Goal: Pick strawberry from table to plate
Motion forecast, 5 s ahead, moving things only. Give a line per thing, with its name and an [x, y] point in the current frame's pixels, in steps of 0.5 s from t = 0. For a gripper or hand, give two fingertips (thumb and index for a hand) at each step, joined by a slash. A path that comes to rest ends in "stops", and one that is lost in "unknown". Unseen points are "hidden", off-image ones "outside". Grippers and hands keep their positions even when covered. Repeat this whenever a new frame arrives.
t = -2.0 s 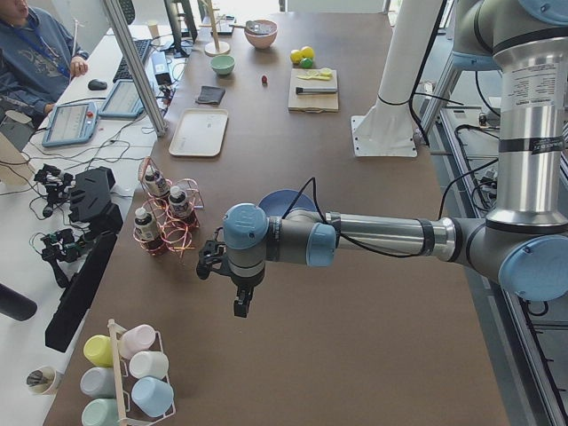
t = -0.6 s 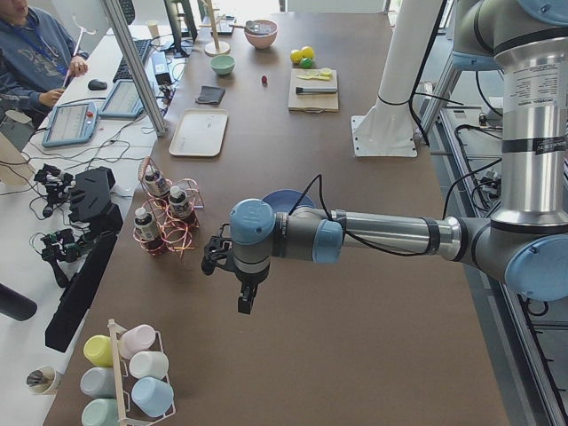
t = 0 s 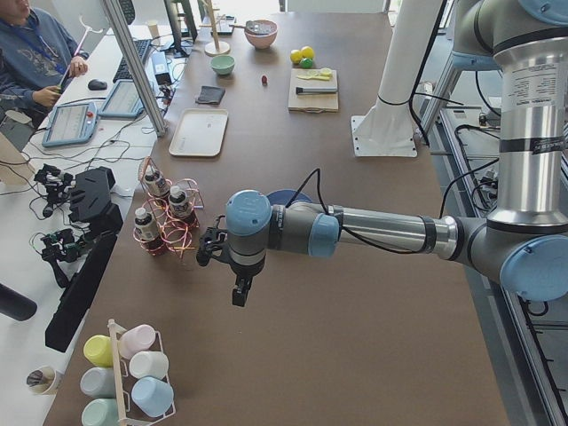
blue plate: [288, 209] [288, 209] [288, 209] [288, 209] [288, 209] [288, 209] [287, 207] [285, 201] [283, 195] [279, 183] [266, 148]
robot's left gripper: [241, 300]/[251, 268] [230, 298]/[242, 267] [227, 279]/[241, 249] [228, 259]/[241, 231] [246, 259]/[255, 235] [262, 251]/[270, 228] [271, 247]/[277, 226] [274, 247]/[278, 236] [276, 234]/[277, 232] [266, 205]/[266, 204] [256, 170]/[256, 168]

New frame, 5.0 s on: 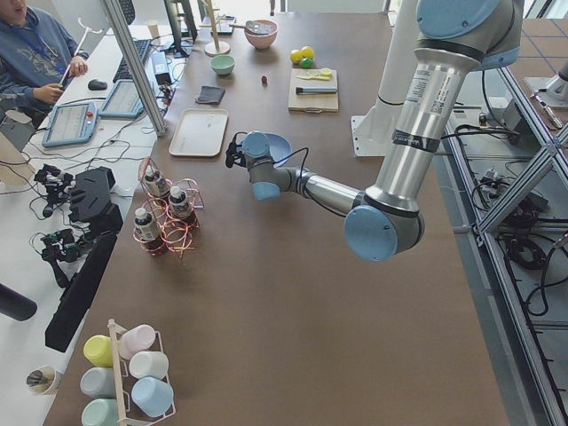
blue plate: [266, 150] [266, 139] [267, 134] stops
robot's left gripper: [256, 172]/[256, 170] [261, 147]/[262, 146] [263, 143]/[263, 142] [261, 145]/[261, 143] [250, 158]/[254, 142] [234, 192]/[244, 171] [218, 244]/[233, 219] [231, 287]/[243, 257] [234, 292]/[246, 261] stops
robot's right gripper: [271, 15]/[269, 6] [271, 15]/[269, 6] [271, 15]/[269, 7] [269, 17]/[268, 9] [263, 25]/[264, 17] [260, 45]/[261, 37] [260, 57]/[261, 48] [261, 69]/[262, 59] [260, 78]/[260, 69] [261, 81]/[262, 73] [262, 82]/[262, 77]

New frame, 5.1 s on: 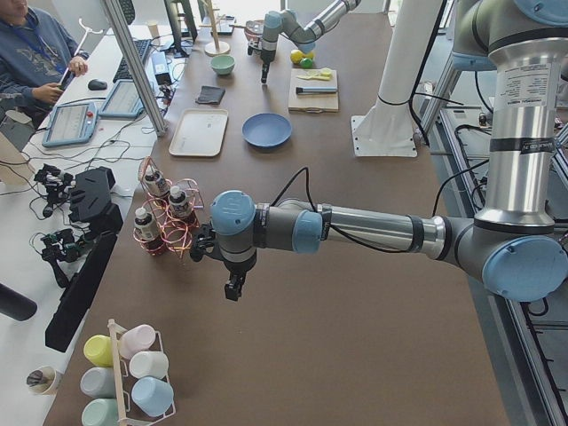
red strawberry: [264, 80] hidden hidden hidden [269, 131] stops
hand on the left: [60, 84]/[62, 91] [58, 84]/[61, 91] [58, 86]/[59, 94] [58, 90]/[58, 96] [50, 83]/[50, 88] [25, 53]/[26, 59] [1, 25]/[3, 31] [14, 32]/[16, 38] [26, 38]/[29, 46] [35, 56]/[38, 63] [44, 76]/[47, 82]
robot's left gripper: [238, 294]/[249, 263] [240, 295]/[251, 264] [241, 295]/[251, 264] [245, 300]/[255, 269] [246, 301]/[256, 269] stops
robot's right gripper: [262, 81]/[262, 78] [256, 87]/[258, 84] [258, 110]/[261, 107] [263, 128]/[266, 125] [267, 132]/[270, 128] [260, 127]/[267, 118] [248, 88]/[254, 78] [256, 44]/[256, 34] [268, 15]/[266, 6] [284, 7]/outside [289, 8]/[287, 0]

